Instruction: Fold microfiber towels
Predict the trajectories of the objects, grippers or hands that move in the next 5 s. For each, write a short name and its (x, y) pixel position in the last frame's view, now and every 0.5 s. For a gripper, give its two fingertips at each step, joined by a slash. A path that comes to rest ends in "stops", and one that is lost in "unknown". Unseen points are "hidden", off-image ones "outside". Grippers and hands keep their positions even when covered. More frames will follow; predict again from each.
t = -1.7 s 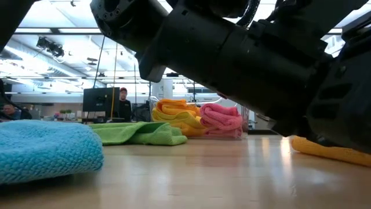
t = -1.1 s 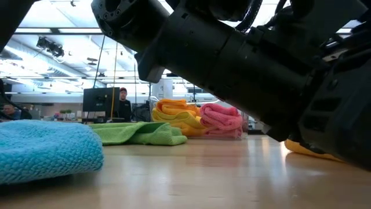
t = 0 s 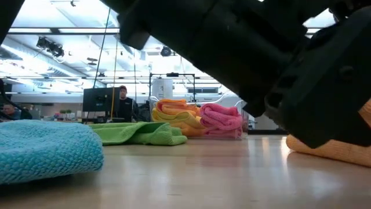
orange microfiber towel: (352, 134) (353, 125) (354, 119) (350, 134) (350, 138) (349, 135) (348, 131) (348, 131) (348, 137) (345, 136) (344, 137)
robot's left gripper: outside (363, 154)/(365, 155) (362, 159)/(363, 160) (362, 161)/(363, 162) (362, 162)/(364, 163) (362, 162)/(364, 164) (362, 161)/(367, 164) (369, 162)/(370, 163) (368, 161)/outside (363, 142)/(370, 145) (350, 75)/(353, 75)
robot's right gripper: outside outside (369, 82)/(365, 83) (320, 105)/(318, 105) (314, 103)/(305, 102) (317, 83)/(293, 83) outside/(347, 40) outside/(333, 79) (315, 125)/(297, 123) (321, 137)/(303, 134) (326, 142)/(307, 138)

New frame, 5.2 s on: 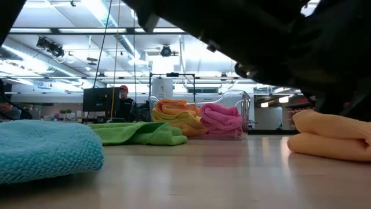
robot's left gripper: (351, 88)/(356, 88) (340, 132)/(348, 134) (336, 140)/(348, 144) (335, 141)/(349, 145) (334, 141)/(351, 147) (334, 141)/(352, 147) (334, 142)/(352, 148) (333, 143)/(351, 149) (333, 144)/(351, 149) (347, 104)/(367, 108) (325, 111)/(352, 114)
robot's right gripper: (330, 135)/(308, 132) (329, 133)/(307, 130) (341, 114)/(316, 115) outside/(337, 120) outside/(334, 147) outside/(325, 115) outside/(322, 149) (370, 99)/(316, 105) outside/(338, 148) outside/(351, 114) outside/(322, 121)

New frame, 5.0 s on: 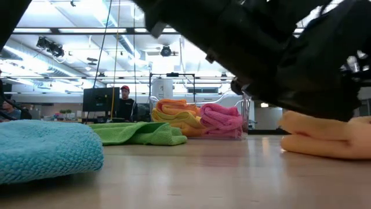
orange microfiber towel: (337, 136) (328, 136) (328, 138) (327, 138) (327, 137) (327, 125) (329, 111) (328, 99) (326, 97) (325, 74) (325, 51)
robot's left gripper: (325, 111)/(352, 114) (321, 116)/(339, 131) (298, 120)/(303, 152) (295, 127)/(294, 154) (294, 139)/(295, 149) (299, 120)/(301, 123) (309, 107)/(312, 108) (313, 94)/(317, 93) (313, 93)/(324, 92) (304, 54)/(333, 53) (304, 51)/(329, 47)
robot's right gripper: outside/(322, 121) (343, 138)/(310, 135) (343, 138)/(310, 135) (344, 136)/(310, 134) (346, 134)/(311, 134) (351, 103)/(309, 100) (358, 85)/(314, 74) (331, 122)/(304, 102) (324, 119)/(317, 114) (321, 77)/(317, 76) (326, 71)/(321, 71)

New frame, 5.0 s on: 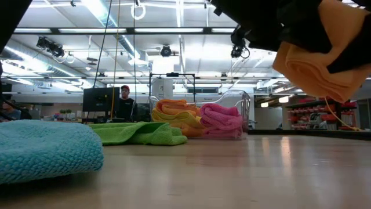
orange microfiber towel: (325, 51) (324, 53) (272, 59) (233, 64) (217, 79) (222, 97) (224, 94) (222, 93) (228, 88) (233, 93) (230, 81)
robot's left gripper: (304, 51)/(329, 47) (319, 53)/(328, 51) (274, 53)/(276, 53) (229, 57)/(231, 59) (208, 80)/(209, 82) (220, 97)/(220, 100) (224, 86)/(224, 88) (217, 88)/(216, 90) (222, 84)/(220, 87) (230, 84)/(228, 87) (227, 73)/(225, 76)
robot's right gripper: (326, 71)/(321, 71) (333, 64)/(321, 66) (346, 41)/(323, 50) (348, 50)/(327, 57) (343, 50)/(324, 56) (341, 51)/(323, 57) (341, 51)/(322, 56) (340, 50)/(322, 56) (340, 50)/(322, 56) (342, 66)/(324, 70) (342, 64)/(324, 68)

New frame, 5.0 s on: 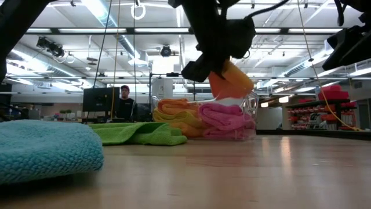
orange microfiber towel: (230, 81) (224, 98) (222, 99) (220, 101) (220, 98) (219, 102) (219, 106) (217, 107) (216, 108) (216, 106) (220, 106)
robot's left gripper: (227, 73)/(225, 76) (221, 93)/(218, 96) (225, 95)/(220, 104) (220, 98)/(216, 106) (217, 81)/(217, 85) (215, 96)/(218, 98) (217, 102)/(218, 102) (221, 97)/(223, 98) (220, 112)/(222, 113) (217, 80)/(218, 79) (197, 110)/(197, 110)
robot's right gripper: (342, 64)/(324, 68) (342, 61)/(324, 66) (342, 61)/(324, 66) (342, 59)/(323, 64) (341, 57)/(323, 63) (341, 57)/(323, 63) (341, 57)/(323, 63) (341, 57)/(322, 63) (341, 57)/(322, 63) (341, 58)/(322, 64) (340, 55)/(322, 61)

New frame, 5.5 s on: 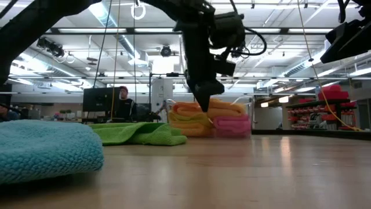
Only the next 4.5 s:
green microfiber towel: (132, 134) (132, 134) (132, 134) (165, 123) (198, 112) (228, 105) (233, 102) (228, 92) (232, 89) (233, 89)
robot's left gripper: (205, 110)/(205, 110) (180, 115)/(180, 115) (161, 127)/(155, 134) (163, 134)/(163, 134) (233, 64)/(233, 64) (252, 44)/(252, 44) (266, 29)/(267, 29) (255, 0)/(256, 1) outside outside
robot's right gripper: (340, 54)/(322, 61) (338, 54)/(320, 60) (338, 53)/(320, 59) (336, 52)/(319, 59) (336, 52)/(318, 58) (312, 39)/(294, 43) (290, 58)/(278, 57) (308, 49)/(288, 49) outside outside

